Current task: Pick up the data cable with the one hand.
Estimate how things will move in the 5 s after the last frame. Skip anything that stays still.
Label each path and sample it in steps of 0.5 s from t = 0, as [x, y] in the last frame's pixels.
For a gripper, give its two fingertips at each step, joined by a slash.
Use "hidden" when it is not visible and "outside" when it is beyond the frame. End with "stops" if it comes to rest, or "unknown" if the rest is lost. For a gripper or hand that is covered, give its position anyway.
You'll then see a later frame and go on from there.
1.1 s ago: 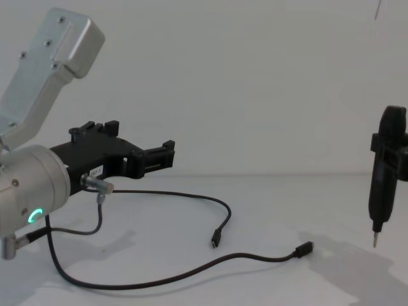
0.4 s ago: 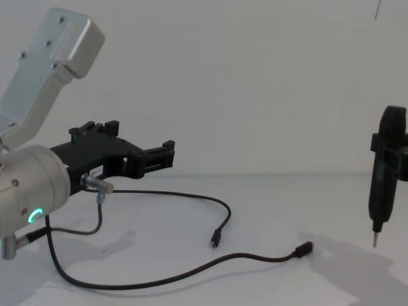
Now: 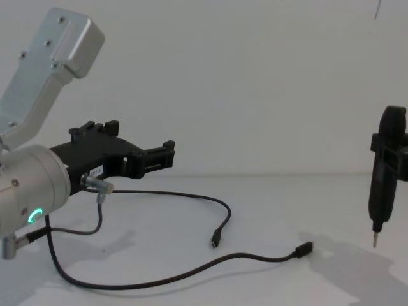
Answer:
left gripper: [170, 153]/[113, 129] [170, 153]/[113, 129] [170, 153]/[113, 129] [181, 156]/[126, 132] [199, 160]/[147, 138] [219, 184]/[173, 161] [241, 231]/[201, 209] [261, 268]/[221, 238] [260, 276]/[226, 247] [251, 274]/[233, 257] [244, 268]/[240, 264]

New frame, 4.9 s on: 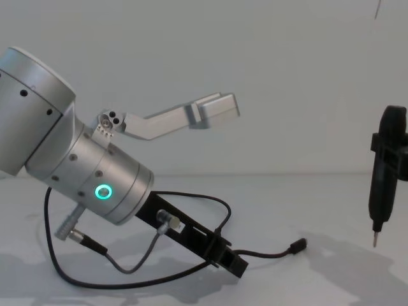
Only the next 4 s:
black data cable: [159, 240] [160, 236] [159, 231] [158, 227] stops
black voltage tester pen: [386, 170] [382, 146] [373, 123] [363, 114] [351, 128] [345, 132] [343, 132] stops
left gripper: [244, 270]/[240, 266] [241, 260]/[237, 255] [233, 247]/[229, 241] [227, 238]/[224, 231] stops
right gripper: [375, 143]/[393, 142] [372, 118]/[390, 118] [365, 92]/[382, 94] [356, 82]/[371, 84] [344, 97]/[359, 99] [338, 100]/[353, 102] [337, 102]/[352, 103] stops

